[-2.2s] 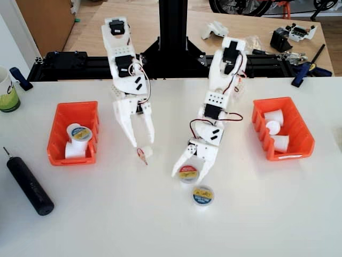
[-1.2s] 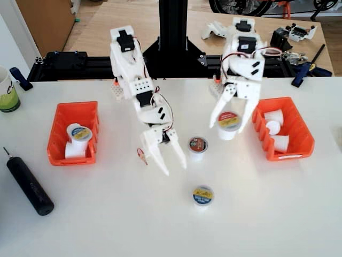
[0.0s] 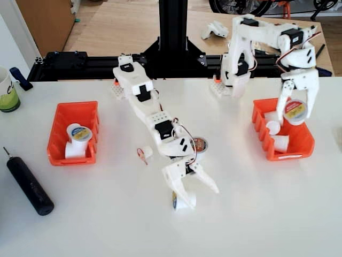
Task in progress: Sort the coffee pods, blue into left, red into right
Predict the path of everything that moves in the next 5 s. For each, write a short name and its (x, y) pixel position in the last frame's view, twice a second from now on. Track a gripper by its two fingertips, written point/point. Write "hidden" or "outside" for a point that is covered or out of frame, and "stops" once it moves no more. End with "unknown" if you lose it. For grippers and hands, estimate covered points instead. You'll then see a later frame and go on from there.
coffee pod with red and yellow lid: (295, 112) (284, 114) (280, 117) (285, 120) stops
left gripper: (193, 208)/(218, 193) (177, 213)/(206, 196) (165, 212)/(198, 195) (160, 202)/(195, 186) (156, 192)/(191, 178) (152, 183)/(186, 168) (148, 174)/(181, 159) (154, 183)/(185, 167) (164, 195)/(193, 178) (172, 205)/(200, 188) (175, 210)/(203, 193)
right gripper: (281, 125)/(307, 118) (267, 116)/(298, 115) (257, 111)/(290, 114) (251, 111)/(286, 117) (246, 112)/(280, 118) (240, 111)/(273, 118) (234, 111)/(266, 118) stops

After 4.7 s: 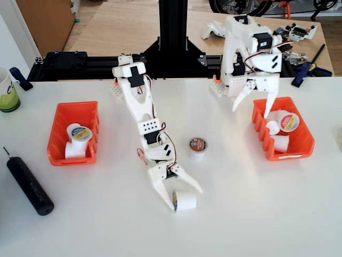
coffee pod with blue and yellow lid: (184, 201) (185, 203) (185, 208) (185, 208) (176, 189) (140, 142) (108, 130) (76, 118) (64, 124) (65, 131) (65, 131)
left gripper: (174, 210)/(202, 193) (176, 212)/(203, 196) (177, 215)/(200, 203) (176, 213)/(198, 203) (167, 195)/(190, 185) (129, 147)/(153, 138) (96, 135)/(121, 130) (63, 123)/(88, 122) (51, 112)/(78, 117) (69, 108)/(97, 114) (90, 105)/(110, 109)
right gripper: (233, 111)/(265, 118) (233, 111)/(264, 118) (234, 112)/(264, 117) (235, 112)/(264, 116) (233, 109)/(262, 113) (228, 108)/(255, 114) (219, 110)/(245, 117) (211, 111)/(235, 120) (206, 113)/(230, 122) (203, 118)/(222, 124) (219, 118)/(227, 121)

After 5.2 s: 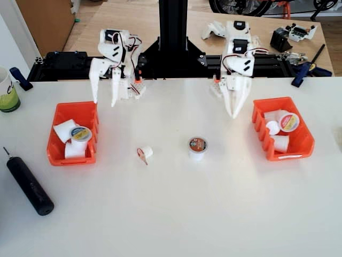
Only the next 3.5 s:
left gripper: (96, 103)/(112, 107) (110, 128)/(118, 127) (117, 128)/(124, 125) (125, 127)/(130, 124) stops
right gripper: (230, 116)/(234, 118) (232, 122)/(235, 125) (231, 121)/(234, 124) stops

